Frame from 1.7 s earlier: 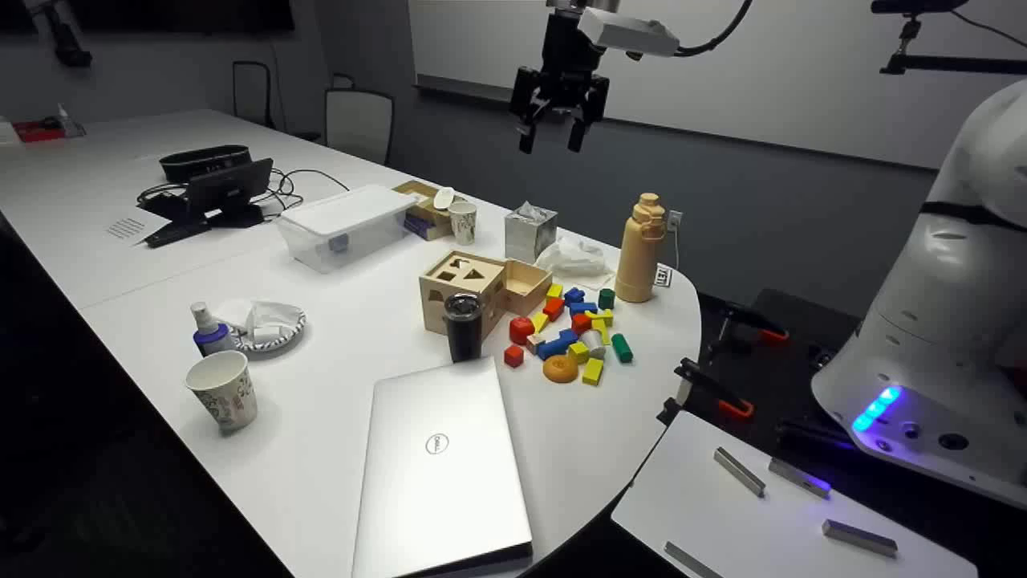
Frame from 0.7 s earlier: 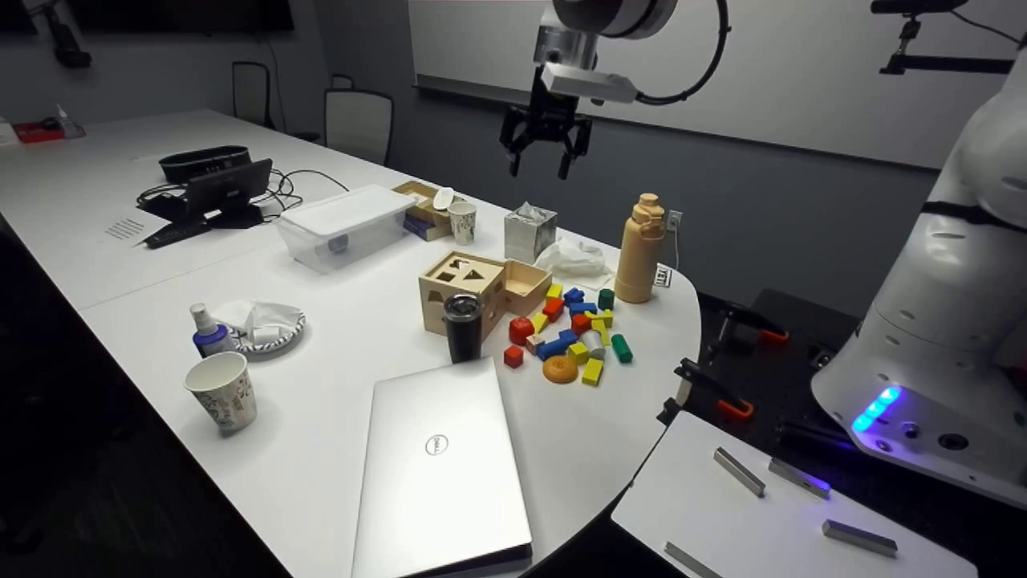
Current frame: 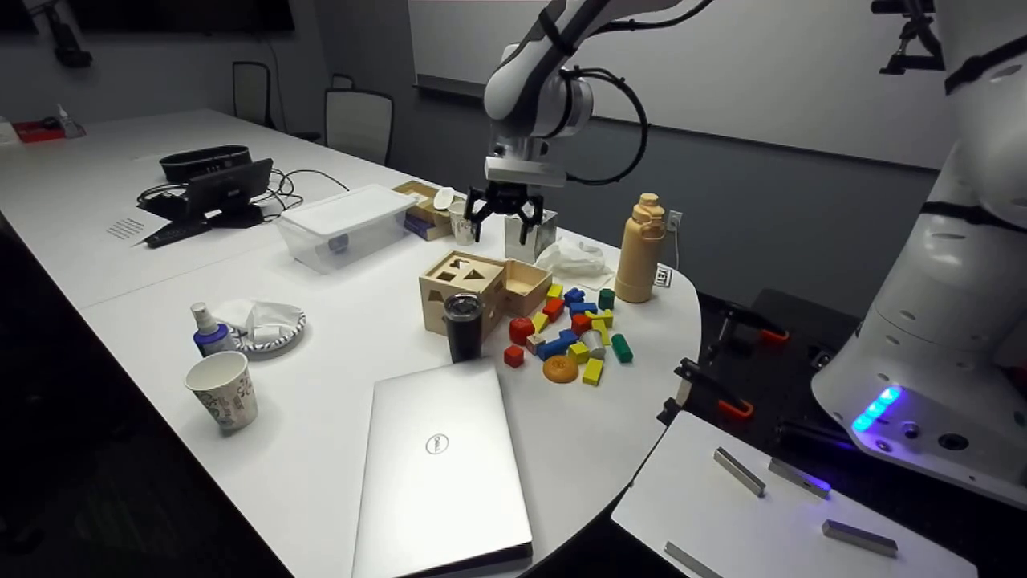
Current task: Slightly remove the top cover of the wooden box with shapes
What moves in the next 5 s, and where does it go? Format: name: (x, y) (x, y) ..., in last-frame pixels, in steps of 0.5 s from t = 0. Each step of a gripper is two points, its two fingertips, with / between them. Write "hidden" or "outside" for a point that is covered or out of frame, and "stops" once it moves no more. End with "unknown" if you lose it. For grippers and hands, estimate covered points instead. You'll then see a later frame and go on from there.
gripper: (520, 243)/(479, 241) (508, 262)/(468, 260) (510, 276)/(471, 276) (512, 278)/(472, 278) (513, 280)/(473, 279) (514, 282)/(475, 281) (517, 284)/(477, 284) (518, 281)/(479, 282) (522, 281)/(483, 283) stops

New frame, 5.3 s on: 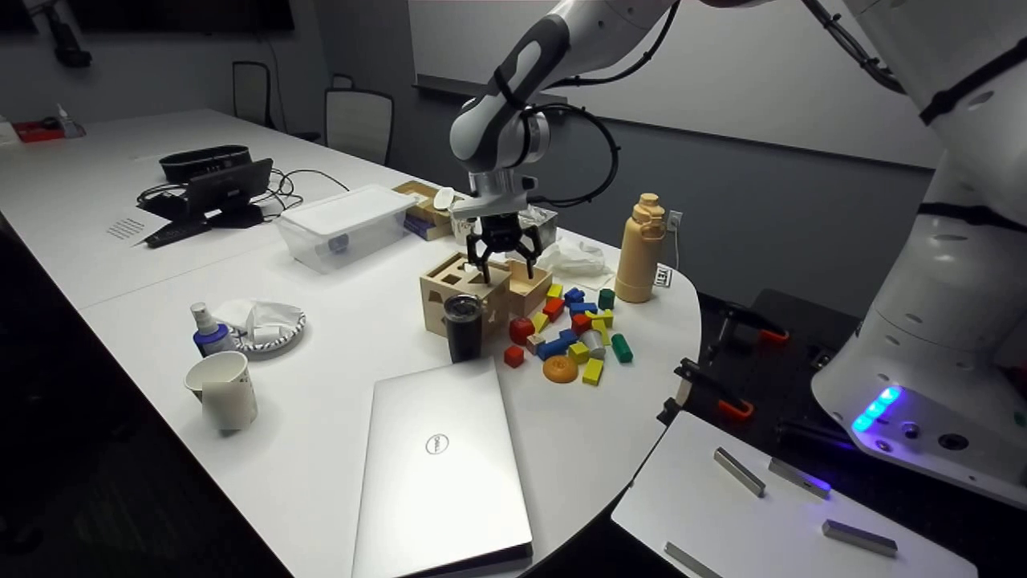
wooden lid with shape cutouts: (477, 278) (477, 278) (477, 278) (477, 278) (477, 278) (479, 279) (483, 280) (489, 284) (493, 289) (495, 293) (497, 296)
wooden shape sorter box: (465, 297) (465, 297) (465, 297) (465, 297) (465, 297) (467, 297) (471, 298) (476, 301) (482, 306) stops
gripper: (529, 278)/(489, 282) (527, 278)/(487, 280) (526, 278)/(486, 281) (526, 280)/(486, 283) (526, 280)/(486, 283) (530, 282)/(490, 285) (535, 283)/(495, 288) (539, 285)/(499, 291) (544, 290)/(503, 298) (547, 292)/(506, 302) (548, 295)/(506, 306)

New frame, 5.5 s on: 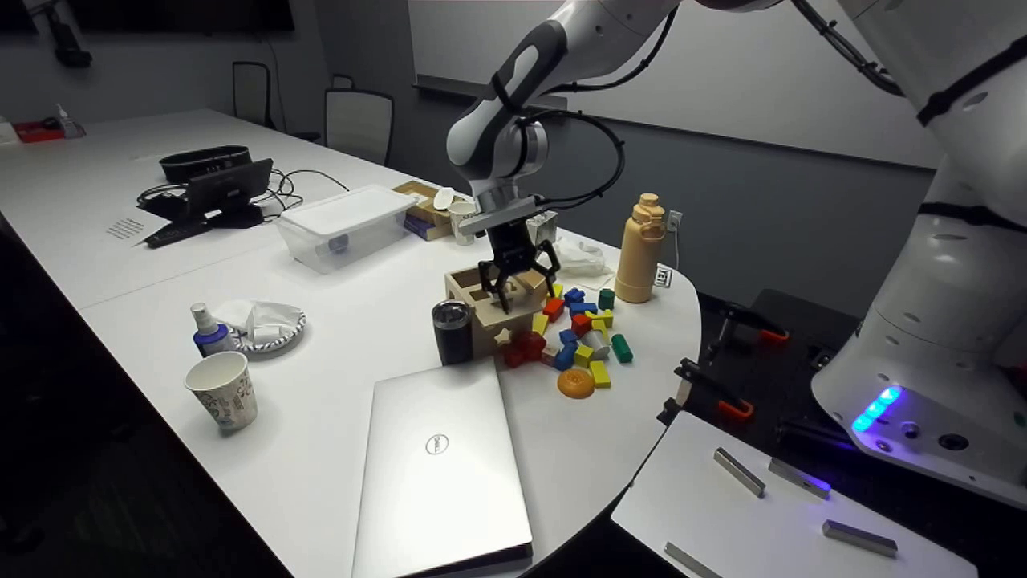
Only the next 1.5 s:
gripper: (551, 298)/(508, 311) (553, 300)/(509, 313) (551, 305)/(507, 318) (538, 285)/(491, 295)

